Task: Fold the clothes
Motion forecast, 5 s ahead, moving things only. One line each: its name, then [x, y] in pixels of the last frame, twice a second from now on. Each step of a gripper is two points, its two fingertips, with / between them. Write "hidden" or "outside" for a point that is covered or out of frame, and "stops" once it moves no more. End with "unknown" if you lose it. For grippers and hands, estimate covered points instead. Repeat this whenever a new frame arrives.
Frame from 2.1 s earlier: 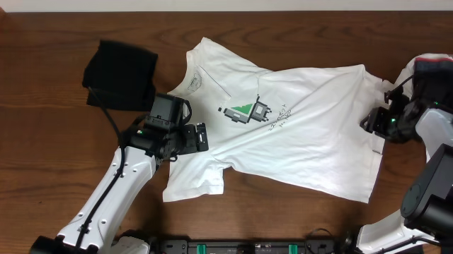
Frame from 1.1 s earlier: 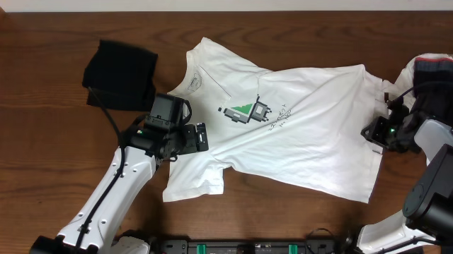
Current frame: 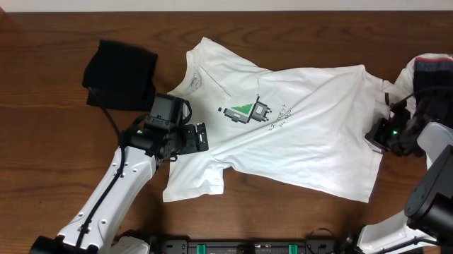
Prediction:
robot's right gripper: [367, 137]/[367, 137] [383, 132]/[383, 132] [390, 139]/[390, 139] [377, 133]/[387, 140] [367, 140]/[374, 146] [367, 140]/[376, 148] [370, 142]/[377, 149] [366, 137]/[372, 142] [366, 135]/[369, 137] [366, 137]/[370, 140] [367, 140]/[367, 140]

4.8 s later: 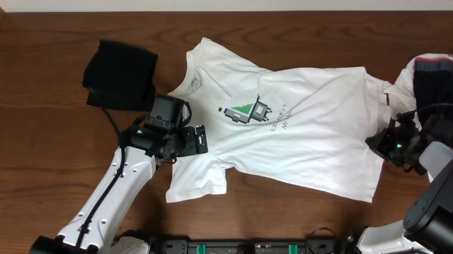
robot's left gripper: [173, 145]/[205, 140] [174, 118]/[207, 114] [178, 114]/[202, 114] [179, 135]/[191, 134] [189, 151]/[198, 149] [186, 146]/[199, 143] [174, 112]/[191, 110] [158, 113]/[174, 110] [164, 113]/[180, 111] [171, 116]/[174, 116] [173, 117]/[173, 117]

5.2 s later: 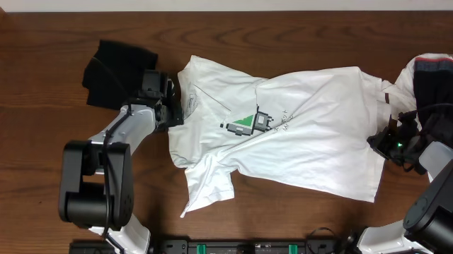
robot's left gripper: [173, 115]/[174, 115] [165, 113]/[179, 111] [164, 110]/[190, 108] [172, 110]/[184, 110] [176, 112]/[183, 111] [177, 112]/[185, 113] [176, 112]/[177, 113] stops
robot's right gripper: [369, 139]/[369, 139] [372, 142]/[372, 142] [372, 142]/[372, 142] [372, 142]/[372, 142] [372, 142]/[372, 142] [373, 142]/[373, 142] [373, 142]/[373, 142] [373, 143]/[373, 143] [380, 141]/[380, 141] [387, 145]/[387, 145] [395, 148]/[395, 148]

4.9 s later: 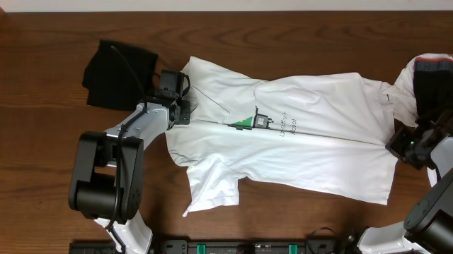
robot's left gripper: [174, 113]/[175, 113] [173, 113]/[173, 113] [172, 113]/[172, 113] [155, 112]/[174, 112] [155, 113]/[171, 109] [195, 146]/[196, 146] [201, 171]/[202, 171] [189, 185]/[191, 185] [175, 189]/[176, 188] [182, 133]/[183, 132] [189, 113]/[190, 113]
robot's right gripper: [392, 147]/[392, 147] [398, 150]/[398, 150] [401, 150]/[401, 150] [391, 138]/[409, 154] [380, 139]/[384, 143] [363, 166]/[363, 166] [367, 180]/[368, 180] [380, 190]/[380, 190] [386, 199]/[386, 199] [400, 164]/[400, 164] [384, 106]/[387, 107]

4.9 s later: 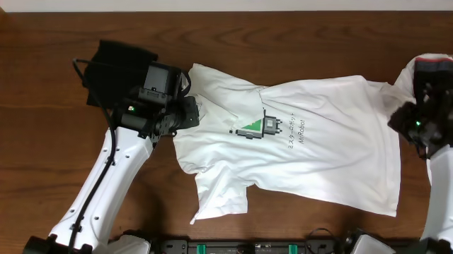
robot's left gripper: [188, 112]/[189, 112] [199, 108]/[200, 108] [195, 115]/[200, 115] [190, 122]/[196, 122] [190, 120]/[197, 120] [192, 117]/[199, 116] [192, 115]/[199, 115] [191, 117]/[198, 117] [191, 117]/[199, 117] [191, 116]/[199, 116] [192, 107]/[202, 107]
robot's right gripper: [391, 112]/[393, 113] [382, 104]/[386, 106] [394, 79]/[395, 79] [399, 100]/[400, 101] [417, 103]/[418, 104] [452, 81]/outside [397, 71]/[397, 71] [367, 82]/[367, 82] [365, 86]/[365, 86] [369, 68]/[373, 68] [366, 63]/[399, 67]

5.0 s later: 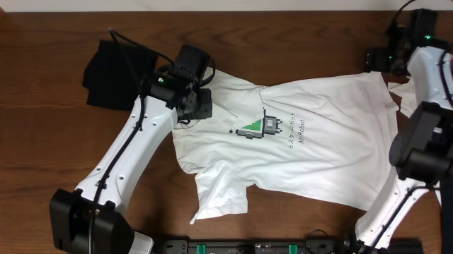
robot's left gripper: [192, 107]/[202, 107] [220, 122]/[236, 129] [230, 111]/[244, 114] [228, 115]/[241, 116] [225, 115]/[238, 116] [226, 115]/[237, 112] [226, 116]/[237, 113] [229, 117]/[232, 116] [230, 101]/[232, 101] [218, 60]/[219, 60] [224, 27]/[225, 27]

